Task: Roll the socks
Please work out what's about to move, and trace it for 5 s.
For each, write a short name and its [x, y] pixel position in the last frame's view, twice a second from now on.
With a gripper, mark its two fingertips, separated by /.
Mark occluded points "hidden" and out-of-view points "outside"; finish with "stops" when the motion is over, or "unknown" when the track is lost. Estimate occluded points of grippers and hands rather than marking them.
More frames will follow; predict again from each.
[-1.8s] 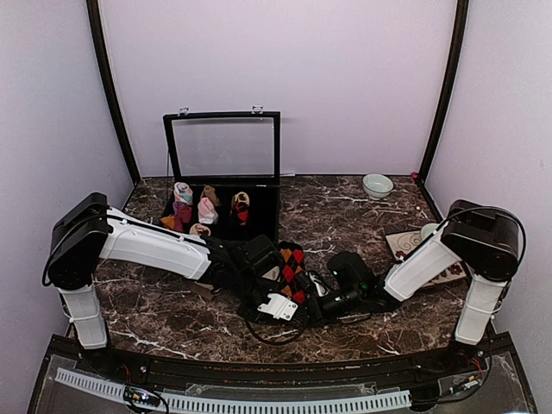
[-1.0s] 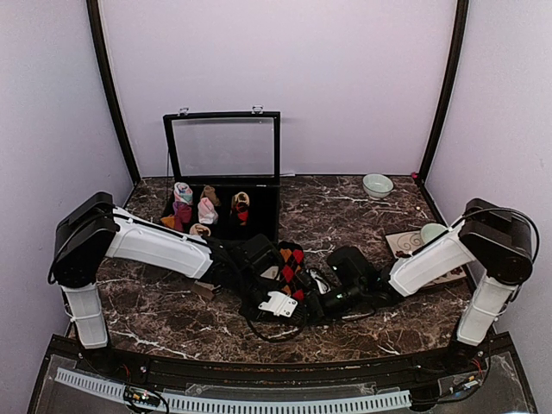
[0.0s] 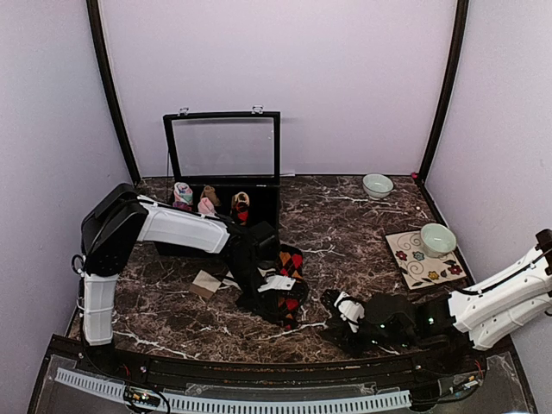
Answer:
robot's left gripper: [275, 321]/[273, 323] [271, 329]/[270, 331] [271, 329]/[269, 331] [270, 328]/[268, 330] [270, 327]/[269, 330] [269, 312]/[263, 325] [252, 297]/[245, 317] [268, 313]/[259, 333] [277, 313]/[269, 328] [277, 317]/[271, 327] [284, 314]/[280, 320]
robot's right gripper: [319, 333]/[326, 322] [283, 340]/[288, 327] [273, 341]/[277, 331] [274, 340]/[278, 330] [279, 337]/[282, 328] [278, 332]/[278, 331] [290, 327]/[290, 326] [286, 327]/[287, 327] [286, 327]/[286, 327] [286, 328]/[287, 328] [293, 326]/[297, 325]

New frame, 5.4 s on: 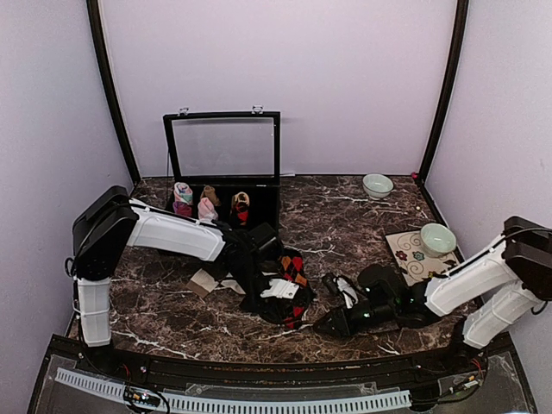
robot's left gripper: [281, 317]/[278, 322] [279, 318]/[276, 322] [275, 326]/[273, 328] [276, 324]/[274, 327] [262, 310]/[256, 327] [265, 307]/[259, 324] [275, 312]/[270, 324] [278, 315]/[277, 319] [280, 315]/[279, 317] [280, 318]/[280, 319] [273, 325]/[272, 326]
robot's right gripper: [313, 328]/[320, 325] [307, 338]/[315, 322] [278, 338]/[284, 322] [278, 334]/[279, 330] [281, 331]/[281, 330] [282, 324]/[283, 323] [286, 325]/[287, 325] [286, 325]/[287, 325] [297, 324]/[304, 321] [321, 322]/[327, 316] [280, 333]/[286, 322]

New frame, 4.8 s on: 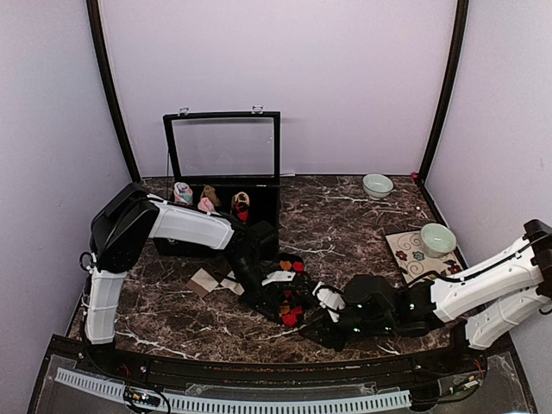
robot's left gripper: [276, 320]/[276, 321] [270, 327]/[270, 327] [270, 327]/[269, 328] [269, 326]/[266, 331] [253, 316]/[249, 327] [257, 311]/[253, 324] [271, 314]/[266, 327] [275, 321]/[270, 331] [278, 316]/[272, 328] [277, 318]/[272, 328] [277, 322]/[276, 324]
robot's right gripper: [299, 332]/[306, 322] [275, 334]/[282, 321] [276, 330]/[282, 320] [279, 333]/[283, 327] [280, 331]/[283, 327] [284, 329]/[286, 326] [285, 328]/[287, 327] [286, 329]/[288, 328] [287, 329]/[289, 328] [287, 329]/[289, 328] [298, 324]/[304, 321]

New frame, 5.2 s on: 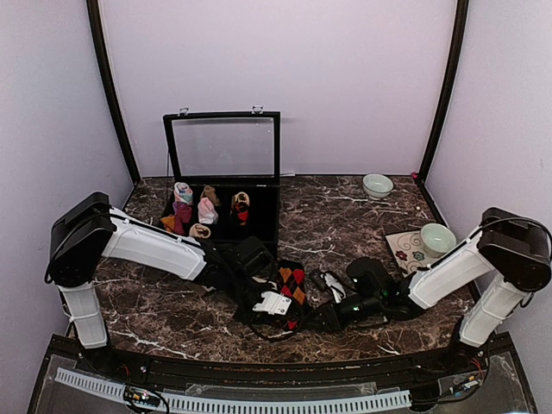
robot's left gripper: [277, 322]/[276, 324] [272, 321]/[271, 323] [270, 327]/[269, 328] [266, 331]/[265, 332] [266, 330]/[266, 331] [267, 325]/[263, 333] [253, 303]/[247, 319] [262, 320]/[253, 337] [271, 315]/[262, 333] [273, 304]/[265, 322] [277, 307]/[267, 325]
robot's right gripper: [305, 324]/[310, 320] [314, 333]/[320, 325] [294, 345]/[299, 334] [279, 341]/[283, 329] [277, 338]/[281, 327] [279, 333]/[279, 332] [287, 333]/[288, 331] stops

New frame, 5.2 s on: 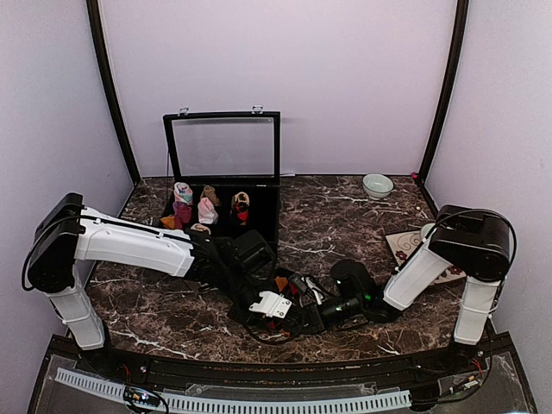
red and orange argyle sock: [284, 301] [285, 300] [285, 300] [285, 300] [285, 300] [285, 299] [285, 299] [286, 300] [286, 303] [280, 314] [279, 315]
robot's left gripper: [278, 314]/[269, 330] [280, 321]/[275, 330] [279, 318]/[272, 333] [278, 317]/[272, 333] [280, 318]/[273, 336] [281, 321]/[275, 335] [282, 322]/[280, 327] [278, 324]/[277, 327] [280, 325]/[279, 327] [271, 337]/[269, 339] [271, 336]/[269, 338]
robot's right gripper: [289, 331]/[289, 330] [290, 330]/[290, 330] [293, 329]/[293, 329] [292, 330]/[293, 330] [292, 330]/[293, 330] [292, 330]/[293, 330] [293, 329]/[295, 329] [315, 325]/[321, 322] [320, 329]/[326, 319] [281, 343]/[286, 329] [277, 345]/[281, 333]

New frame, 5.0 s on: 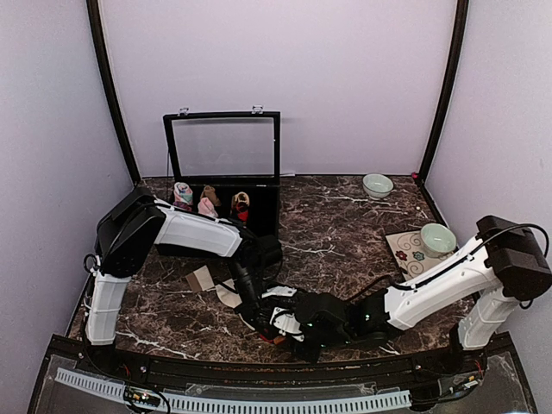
red and orange argyle sock: [279, 315] [279, 316] [279, 317] [278, 316] [277, 315] [275, 313] [275, 313] [276, 312] [277, 307] [275, 304] [274, 301]
cream and brown sock: [226, 292] [226, 292] [218, 281] [217, 277] [218, 277] [220, 276] [220, 276] [220, 276] [219, 275] stops
robot's left gripper: [271, 337]/[269, 338] [271, 335]/[269, 338] [262, 312]/[256, 326] [248, 292]/[245, 305] [238, 268]/[234, 298] [256, 316]/[245, 341] [271, 325]/[265, 338] [270, 329]/[269, 331] [267, 322]/[267, 324] stops
robot's right gripper: [277, 346]/[281, 333] [277, 342]/[278, 339] [276, 343]/[277, 341] [281, 342]/[282, 341] [281, 338]/[281, 337] [280, 336]/[281, 335] [278, 336]/[279, 336] [281, 336]/[286, 334] [309, 327]/[317, 322] [302, 336]/[314, 318] [285, 333]/[307, 302]

